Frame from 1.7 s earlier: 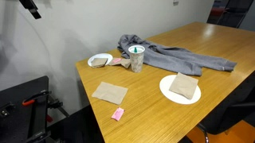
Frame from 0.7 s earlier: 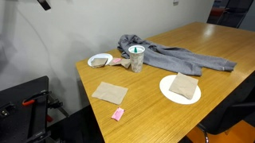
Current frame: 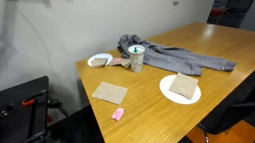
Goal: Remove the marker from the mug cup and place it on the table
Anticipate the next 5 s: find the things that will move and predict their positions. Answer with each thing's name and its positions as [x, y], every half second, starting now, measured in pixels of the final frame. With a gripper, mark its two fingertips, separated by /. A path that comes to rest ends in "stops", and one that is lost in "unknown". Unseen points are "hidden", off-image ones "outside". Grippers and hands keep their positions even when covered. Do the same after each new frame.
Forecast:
gripper: outside outside [116, 6]/[98, 9] [125, 19]/[108, 21] [130, 24]/[113, 26] [130, 24]/[113, 26] [131, 26]/[113, 28] [135, 27]/[117, 31] [136, 31]/[118, 34] [136, 33]/[118, 37] [137, 33]/[120, 37]

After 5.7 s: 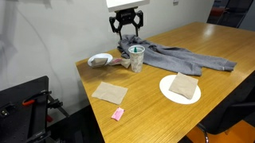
gripper: [137, 36]/[122, 39] [137, 37]/[125, 40] [136, 40]/[127, 42] [137, 42]/[130, 44] [138, 45]/[131, 47] [138, 46]/[132, 48] [138, 47]/[132, 49] [137, 48]/[132, 49] [137, 49]/[133, 50] [136, 50]/[134, 50] [137, 49]/[135, 50]

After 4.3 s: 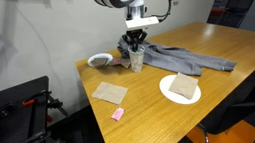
green-capped marker: [137, 59] [137, 58] [137, 56] [137, 46] [137, 36] [133, 23] [127, 24] [124, 31] [125, 45] [125, 61] [126, 73]
gripper: [137, 50]/[134, 50] [136, 50]/[135, 50] [138, 47]/[136, 47] [139, 38]/[137, 38] [137, 25]/[135, 25] [132, 9]/[130, 10] [125, 8]/[122, 9] [124, 17]/[121, 17] [128, 29]/[125, 29] [128, 49]/[126, 48] [130, 62]/[128, 61]

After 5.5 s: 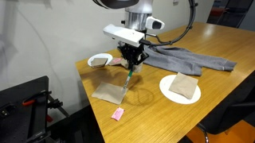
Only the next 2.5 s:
green-capped marker: [127, 80] [131, 85] [135, 88] stops
gripper: [133, 70]/[131, 69] [135, 74]/[133, 73] [141, 75]/[134, 71] [152, 63]/[135, 57] [153, 32]/[135, 32] [146, 5]/[128, 12]

